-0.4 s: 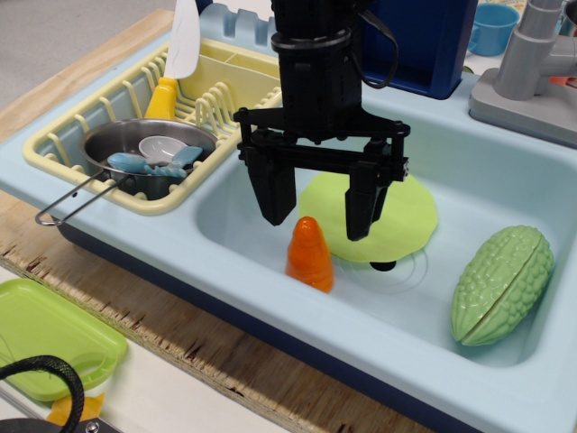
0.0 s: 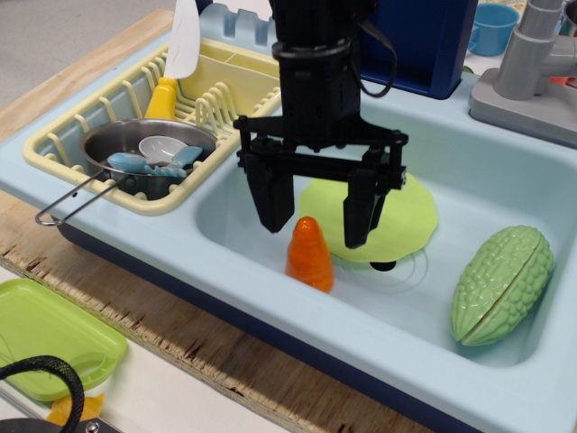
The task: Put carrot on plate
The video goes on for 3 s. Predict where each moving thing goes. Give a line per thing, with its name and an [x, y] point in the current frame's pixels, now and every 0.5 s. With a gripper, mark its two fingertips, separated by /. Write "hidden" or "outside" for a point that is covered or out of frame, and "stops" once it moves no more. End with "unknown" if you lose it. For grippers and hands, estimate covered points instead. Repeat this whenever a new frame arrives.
orange toy carrot: [309, 257] [311, 238] [312, 219] [313, 200] [337, 193] [359, 189] [354, 188]
black robot gripper: [275, 229]/[354, 244] [276, 218]/[347, 232] [277, 207]/[339, 220] [278, 196]/[332, 208] [304, 190]/[351, 200] [328, 184]/[375, 193] [321, 176]/[386, 187]

